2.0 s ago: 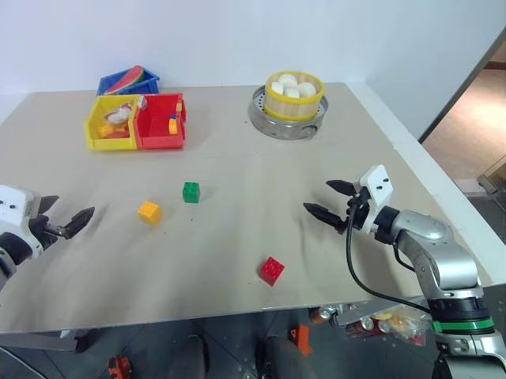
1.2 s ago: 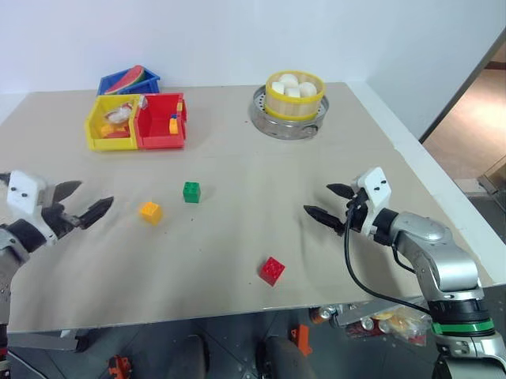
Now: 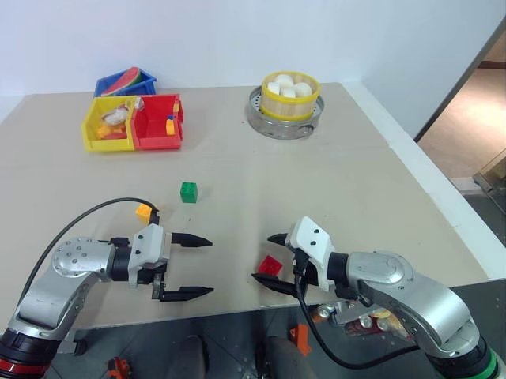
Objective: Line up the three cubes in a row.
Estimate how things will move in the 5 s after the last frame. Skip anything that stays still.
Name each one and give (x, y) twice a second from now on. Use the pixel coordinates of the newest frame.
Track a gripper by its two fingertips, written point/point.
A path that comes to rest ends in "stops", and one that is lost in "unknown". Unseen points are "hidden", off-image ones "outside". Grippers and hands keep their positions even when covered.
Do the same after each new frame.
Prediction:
red cube: (270, 269) (270, 269) (269, 258) (259, 214) (254, 225) stops
left gripper: (213, 244)/(214, 289) (214, 243)/(216, 288) (212, 242)/(216, 287) (199, 238)/(207, 279) (185, 233)/(199, 270) (182, 222)/(200, 253) (176, 204)/(200, 223) (170, 187)/(199, 193) (174, 186)/(205, 190) (181, 189)/(204, 194) (187, 190)/(204, 195)
right gripper: (266, 238)/(251, 275) (268, 248)/(252, 278) (264, 245)/(255, 262) (251, 204)/(248, 222) (244, 213)/(245, 234) (242, 202)/(244, 235) (245, 190)/(242, 224) (248, 178)/(241, 213) (251, 173)/(242, 208) (254, 171)/(244, 207) (256, 171)/(246, 207)

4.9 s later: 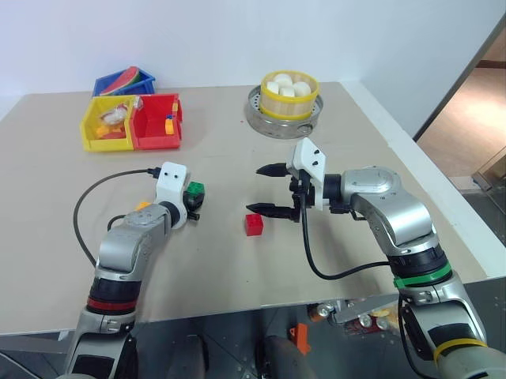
green cube: (195, 192) (198, 193) (203, 182) (214, 215) (218, 225) (219, 232) stops
left gripper: (187, 190)/(203, 194) (189, 190)/(205, 197) (194, 181)/(211, 189) (207, 211)/(219, 225) (212, 220)/(221, 235) (214, 226)/(221, 243) (214, 223)/(222, 241) (208, 206)/(215, 237) (156, 168)/(182, 188) (127, 175)/(161, 187) (130, 190)/(161, 200)
right gripper: (256, 171)/(246, 207) (258, 171)/(247, 206) (258, 174)/(249, 209) (261, 180)/(254, 214) (263, 183)/(256, 218) (261, 188)/(256, 225) (256, 193)/(254, 232) (257, 189)/(254, 229) (255, 184)/(253, 223) (256, 182)/(250, 219) (261, 183)/(253, 219)

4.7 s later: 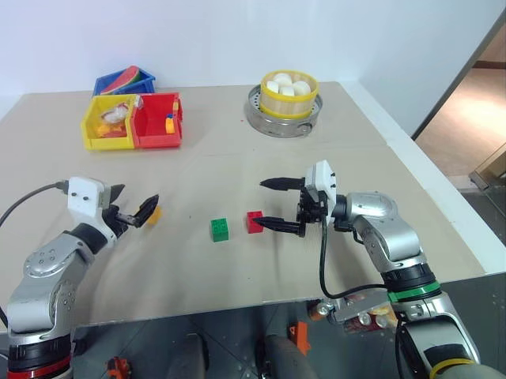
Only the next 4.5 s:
yellow cube: (150, 212) (153, 211) (156, 210) (164, 214) (191, 232) (184, 233) (178, 235) stops
left gripper: (125, 185)/(158, 195) (134, 193)/(163, 203) (143, 201)/(167, 211) (157, 211)/(176, 222) (189, 225)/(201, 243) (181, 226)/(192, 244) (176, 228)/(186, 246) (177, 228)/(186, 249) (176, 210)/(181, 242) (129, 167)/(154, 190)
right gripper: (259, 183)/(252, 220) (262, 183)/(254, 219) (264, 182)/(256, 218) (266, 182)/(258, 218) (266, 182)/(260, 220) (267, 183)/(261, 220) (269, 187)/(263, 224) (270, 187)/(264, 224) (271, 180)/(263, 217) (275, 155)/(260, 187)

